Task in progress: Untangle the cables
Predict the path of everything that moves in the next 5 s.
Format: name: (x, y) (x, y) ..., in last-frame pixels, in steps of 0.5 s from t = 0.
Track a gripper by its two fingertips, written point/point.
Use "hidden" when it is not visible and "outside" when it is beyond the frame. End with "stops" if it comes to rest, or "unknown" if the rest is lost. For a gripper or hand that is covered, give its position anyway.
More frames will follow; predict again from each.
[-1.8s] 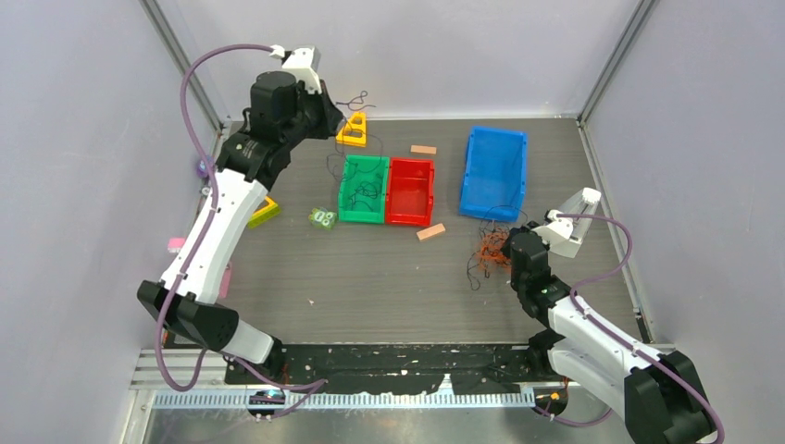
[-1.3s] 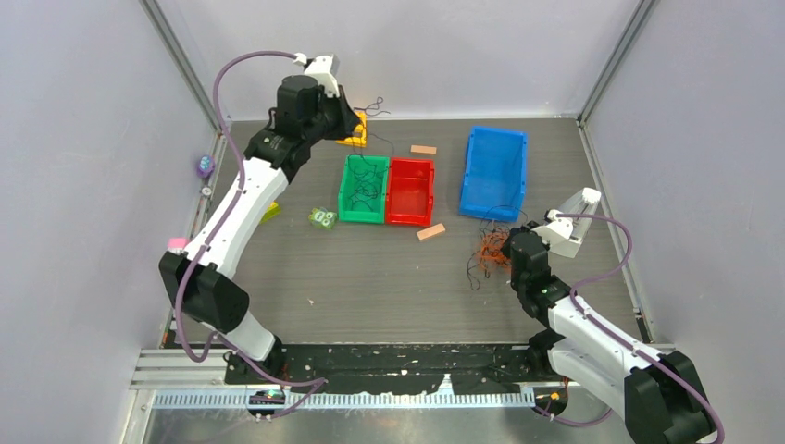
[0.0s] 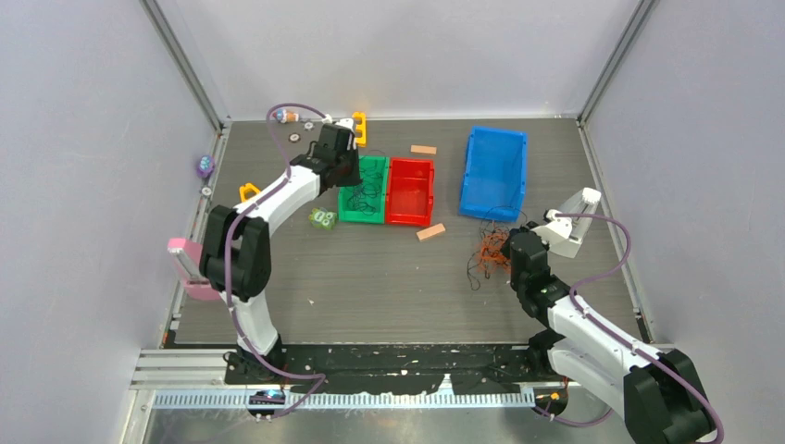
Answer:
black cable: (486, 255) (486, 255) (481, 256) (456, 260) (434, 264) (420, 266) stops
orange cable: (493, 249) (493, 249) (488, 250) (461, 255) (440, 260) (427, 264) stops
robot's left gripper: (358, 178)/(359, 178) (362, 193)/(363, 193) (354, 197)/(362, 198) (349, 178)/(367, 180) (360, 234)/(380, 244) (341, 227)/(367, 234) (326, 232)/(343, 233) (332, 230)/(339, 231) (330, 225)/(330, 225) (343, 177)/(344, 177) (359, 188)/(360, 188)
robot's right gripper: (515, 231)/(515, 231) (515, 231)/(515, 231) (508, 230)/(509, 230) (441, 236)/(447, 234) (425, 240)/(449, 227) (436, 259)/(458, 249) (437, 257)/(459, 248) (439, 253)/(459, 245) (441, 251)/(460, 244) stops

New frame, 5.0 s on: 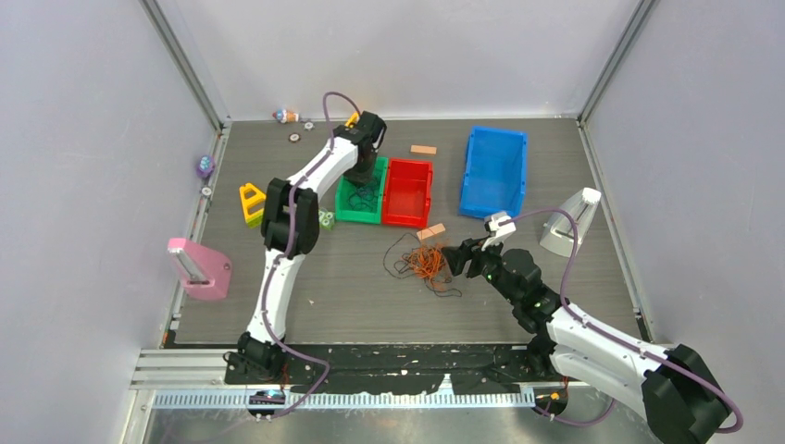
black cable: (420, 266) (420, 266) (420, 266) (420, 266) (420, 266) (420, 266) (420, 260) (406, 267) (400, 272) (403, 275) (415, 278)
robot's left gripper: (359, 185)/(360, 185) (349, 175)/(362, 178) (354, 193)/(372, 198) (390, 243)/(406, 253) (403, 251)/(416, 258) (412, 255)/(413, 255) (366, 230)/(367, 230) (319, 223)/(320, 223) (308, 227)/(311, 227) (371, 232)/(392, 248) (416, 237)/(433, 252)
robot's right gripper: (443, 249)/(462, 242) (444, 249)/(463, 243) (440, 257)/(459, 250) (430, 263)/(443, 256) (433, 257)/(433, 256) (448, 247)/(448, 246) (503, 237)/(504, 237) (532, 247)/(533, 247) (523, 244)/(523, 245) (476, 218)/(476, 218) (469, 197)/(470, 197)

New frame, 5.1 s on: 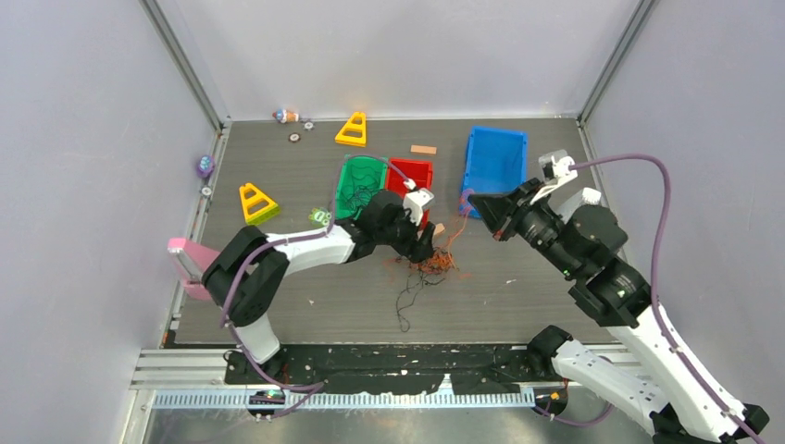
black cable: (416, 278) (426, 276) (428, 272) (393, 258) (386, 255) (392, 260) (392, 261) (392, 261) (392, 261) (393, 259) (396, 254)
orange cable: (440, 254) (454, 240) (459, 232) (420, 251) (409, 261) (406, 262) (406, 262) (406, 262) (406, 262) (408, 260) (415, 252)
robot's left gripper: (418, 239)/(434, 254) (437, 256)/(439, 257) (404, 246)/(404, 247) (361, 232)/(361, 232) (357, 231)/(358, 231) (369, 234)/(370, 234) (371, 237)/(372, 237) (371, 237)/(372, 238) (372, 238)/(373, 238) (363, 231)/(376, 237) (361, 227)/(380, 237)
robot's right gripper: (472, 195)/(472, 194) (530, 149)/(531, 149) (572, 135)/(574, 135) (526, 217)/(527, 217) (454, 246)/(482, 237) (400, 232)/(418, 217) (381, 216)/(396, 199) (383, 218)/(398, 201) (377, 218)/(387, 205) (384, 206)/(384, 205) (391, 192)/(392, 191)

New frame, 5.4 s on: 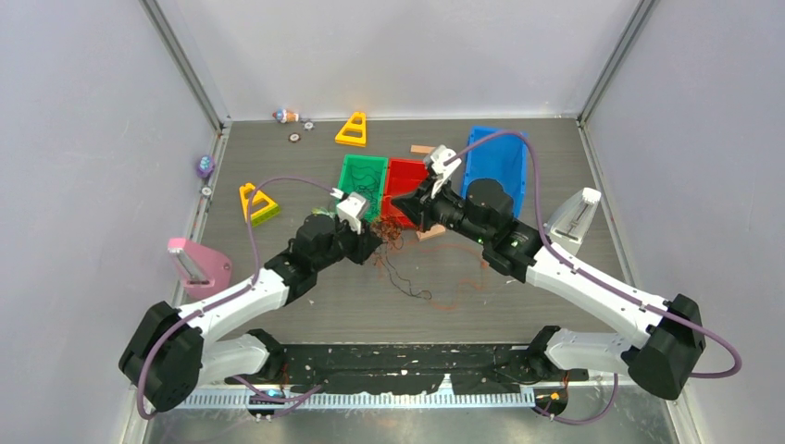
black cable: (395, 256) (384, 254) (372, 252) (377, 255) (377, 255) (381, 256) (390, 258) (354, 252) (352, 254) (353, 255) (358, 256)
orange cable: (415, 254) (404, 253) (392, 254) (397, 256) (397, 256) (403, 254) (414, 250) (402, 259) (399, 262) stops
robot's left gripper: (376, 236)/(381, 239) (351, 228)/(351, 229) (344, 229)/(345, 229) (356, 233)/(357, 233) (356, 232)/(357, 233) (356, 232)/(357, 232) (345, 228)/(346, 228) (302, 227)/(303, 227) (300, 229)/(301, 229) (313, 230)/(314, 230) (308, 228)/(340, 229)
robot's right gripper: (393, 200)/(393, 200) (474, 183)/(475, 183) (487, 208)/(509, 207) (398, 243)/(419, 223) (383, 235)/(397, 219) (393, 234)/(393, 233) (436, 219)/(437, 219) (547, 215)/(548, 215) (525, 214)/(535, 217) (467, 243)/(501, 242) (434, 250)/(467, 246)

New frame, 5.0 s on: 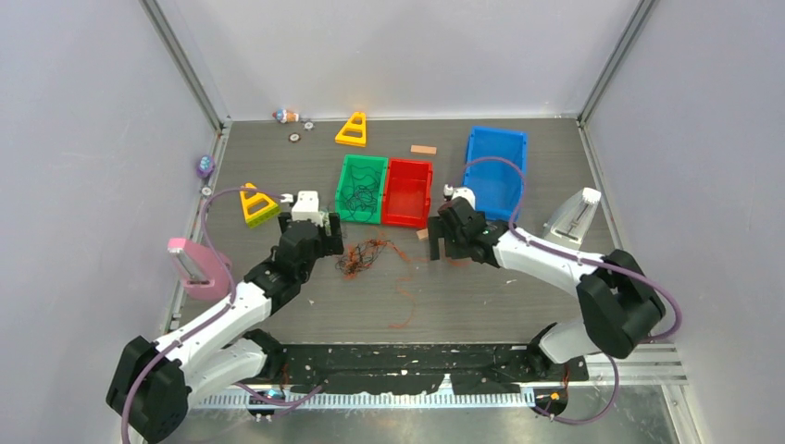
black cable: (358, 256) (357, 256) (358, 256) (365, 255) (371, 254) (374, 254) (376, 258) (381, 261) (375, 262) (362, 265) (322, 259)
orange cable: (395, 262) (395, 262) (403, 260) (422, 252) (442, 244) (454, 244) stops
robot's left gripper: (307, 228)/(338, 229) (323, 227)/(355, 231) (347, 241)/(375, 247) (358, 250)/(359, 250) (321, 237)/(322, 237) (291, 238)/(291, 238) (274, 243)/(275, 243) (304, 229)/(336, 228) (382, 231)/(405, 249) (398, 252)/(407, 259) (321, 234)/(322, 234)
robot's right gripper: (436, 250)/(469, 246) (433, 254)/(462, 253) (445, 250)/(447, 250) (480, 218)/(481, 218) (582, 195)/(583, 196) (623, 193)/(624, 194) (654, 211)/(655, 212) (574, 183)/(575, 184) (545, 177)/(546, 177) (542, 177)/(543, 178) (607, 196)/(608, 197)

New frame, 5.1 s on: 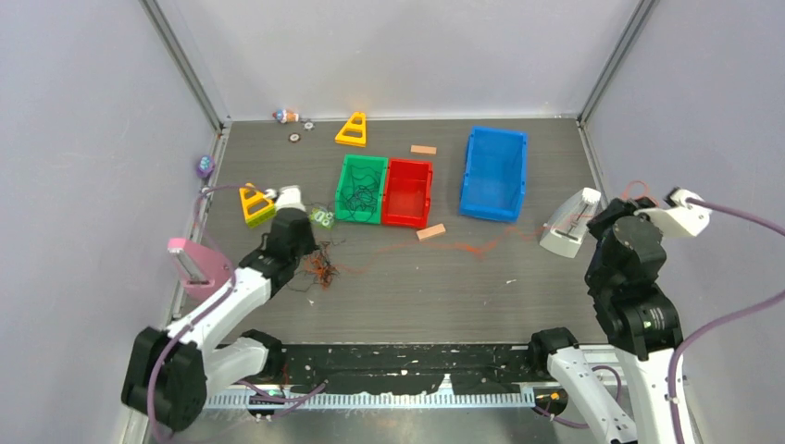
black cable: (318, 259) (331, 265) (331, 270) hidden hidden hidden (312, 270) (304, 266) stops
orange cable: (454, 248) (459, 255) (464, 238) (468, 225) (469, 224) (465, 237) (461, 251) (441, 260) stops
robot's left gripper: (311, 234)/(312, 233) (332, 234)/(338, 235) (394, 231)/(417, 257) (425, 232)/(436, 266) (426, 219)/(439, 248) (423, 225)/(435, 258) (415, 222)/(429, 254) (363, 218)/(393, 242) (342, 217)/(377, 233) stops
robot's right gripper: (615, 200)/(616, 201) (583, 189)/(584, 190) (551, 177)/(552, 177) (541, 164)/(542, 165) (539, 167)/(540, 167) (538, 169)/(539, 169) (534, 166)/(535, 166) (524, 147)/(525, 147) (512, 142)/(513, 142) (471, 164)/(503, 165) (476, 211)/(501, 211)

